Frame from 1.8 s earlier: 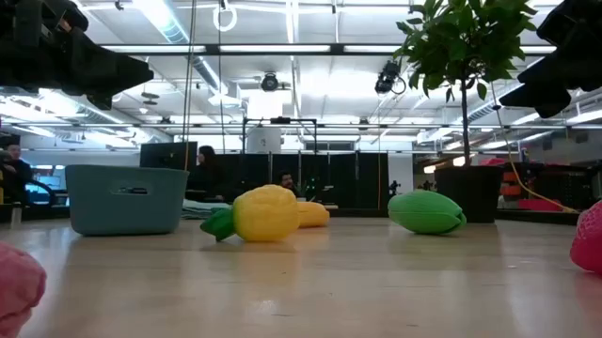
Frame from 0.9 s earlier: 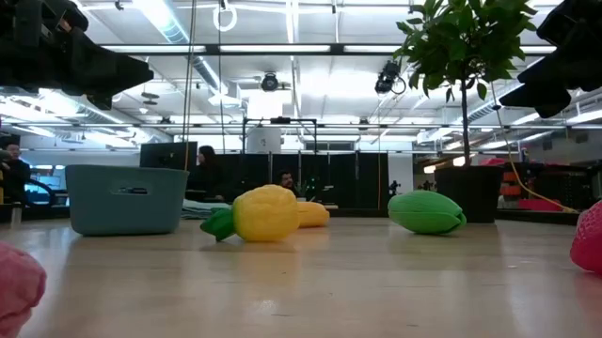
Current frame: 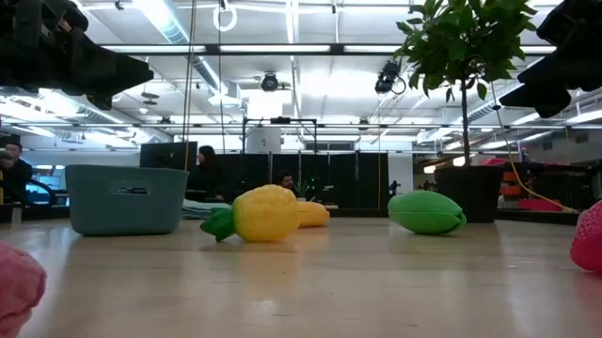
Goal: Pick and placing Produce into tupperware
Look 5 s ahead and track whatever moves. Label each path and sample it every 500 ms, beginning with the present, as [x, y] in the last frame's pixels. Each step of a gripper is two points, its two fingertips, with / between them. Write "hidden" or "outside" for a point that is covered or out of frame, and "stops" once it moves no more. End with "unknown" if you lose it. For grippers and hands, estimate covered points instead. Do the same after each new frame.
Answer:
robot's left gripper: [154, 77]/[149, 70] [154, 67]/[149, 55] [154, 63]/[149, 50] [151, 45]/[145, 31] outside outside [158, 70]/[154, 50] [253, 93]/[260, 76] [252, 115]/[256, 99] [287, 157]/[298, 142] [301, 189]/[312, 178]
robot's right gripper: [518, 82]/[499, 104] [518, 82]/[500, 104] [509, 85]/[496, 104] [509, 85]/[496, 104] [495, 5]/[480, 42] outside/[477, 26] [482, 8]/[476, 35] [463, 1]/[456, 27] [404, 42]/[412, 61] [389, 48]/[400, 64] [389, 56]/[401, 69]

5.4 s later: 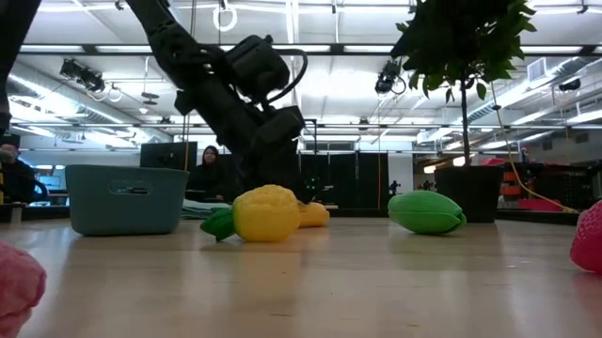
yellow plush corn: [301, 214] [305, 215] [311, 211] [314, 192] [239, 156] [175, 132] [158, 157] [141, 182] hidden hidden hidden
robot's left gripper: [300, 211]/[311, 203] [307, 225]/[319, 218] [311, 222]/[320, 217] [318, 197]/[327, 190] [246, 149]/[251, 139] [167, 140]/[169, 128] [131, 147]/[134, 137] [137, 204]/[139, 204] [139, 206]/[144, 205] [156, 143]/[166, 126] [214, 100]/[218, 79]
robot's right gripper: [389, 57]/[402, 69] [389, 57]/[401, 69] [389, 57]/[401, 69] [389, 57]/[401, 69] [391, 60]/[403, 71] [398, 72]/[410, 83] [404, 87]/[419, 97] [404, 90]/[419, 100] [404, 90]/[419, 100] [404, 90]/[419, 100] [417, 83]/[428, 104]

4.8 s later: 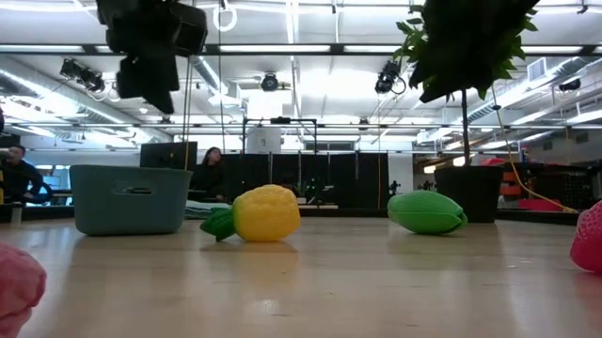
oval green plush gourd: [427, 212] [427, 212] [427, 212] [426, 212] [423, 212] [389, 193] [311, 146] [234, 100] [165, 104] [148, 148] [131, 160]
robot's left gripper: [173, 113]/[178, 91] [244, 85]/[246, 65] [245, 87]/[247, 70] [246, 86]/[247, 70] [246, 86]/[247, 71] [247, 85]/[248, 70] [252, 5]/outside outside outside outside outside
robot's right gripper: [411, 84]/[420, 102] [426, 135]/[440, 149] [419, 173]/[439, 185] [410, 199]/[435, 210] [404, 224]/[430, 233] [398, 215]/[416, 224] [312, 124]/[327, 143] [218, 41]/[233, 63] [133, 98]/[155, 115] [132, 148]/[151, 154] [121, 162]/[133, 165]

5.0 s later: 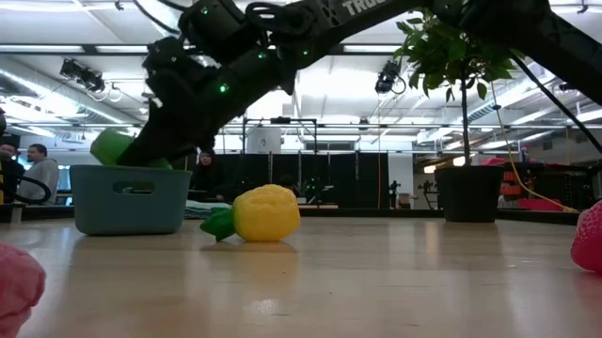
oval green plush gourd: [131, 160] [134, 173] [134, 195] stops
robot's left gripper: outside outside outside [164, 15]/outside outside outside outside outside outside outside outside
robot's right gripper: [121, 162]/[133, 165] [128, 178]/[142, 176] [125, 159]/[143, 160] [268, 109]/[266, 125] [356, 168]/[350, 156] [375, 132]/[388, 131] [391, 115]/[405, 119] [382, 108]/[395, 112] stops

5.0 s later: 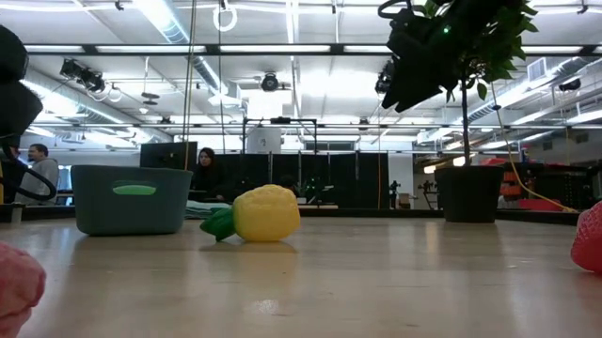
long green plush vegetable: hidden [11, 131] [61, 122] [90, 145] [120, 168] [136, 189] stops
robot's left gripper: outside outside [75, 139]/[89, 130] [147, 148]/[156, 142] [144, 181]/[153, 179] [142, 188]/[150, 184] [203, 118]/[213, 107] [260, 57]/[262, 43] [267, 101]/[267, 84] [280, 111]/[279, 93] [311, 100]/[315, 77]
robot's right gripper: [382, 108]/[395, 112] [382, 108]/[395, 112] [382, 108]/[395, 112] [380, 106]/[393, 110] [380, 106]/[393, 111] [380, 106]/[393, 111] [380, 106]/[392, 111] [405, 58]/[395, 85] [409, 31]/[397, 64] [478, 93]/[478, 118] outside

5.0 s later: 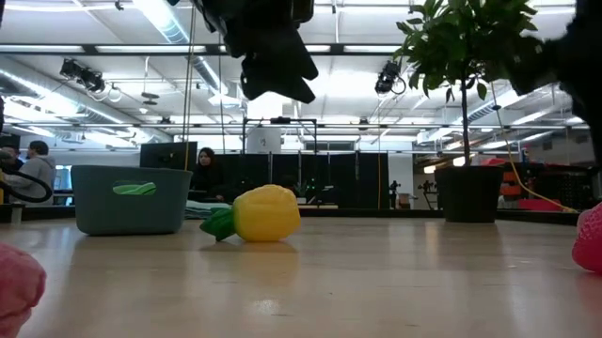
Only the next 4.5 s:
small pink plush produce: [598, 223] [598, 223] [598, 223] [598, 223] [598, 223] [574, 216] [452, 157] [230, 41] [184, 123] [168, 165]
robot's left gripper: [311, 100]/[315, 77] [312, 99]/[316, 76] [312, 99]/[316, 77] [312, 99]/[316, 77] [312, 99]/[316, 77] [323, 69]/[328, 46] outside outside outside outside
robot's right gripper: outside outside [591, 204]/[600, 210] [592, 209]/[600, 212] [599, 236]/outside [600, 238]/outside [409, 115]/[412, 128] [219, 37]/[225, 49] [136, 131]/[146, 139] [163, 161]/[175, 168]

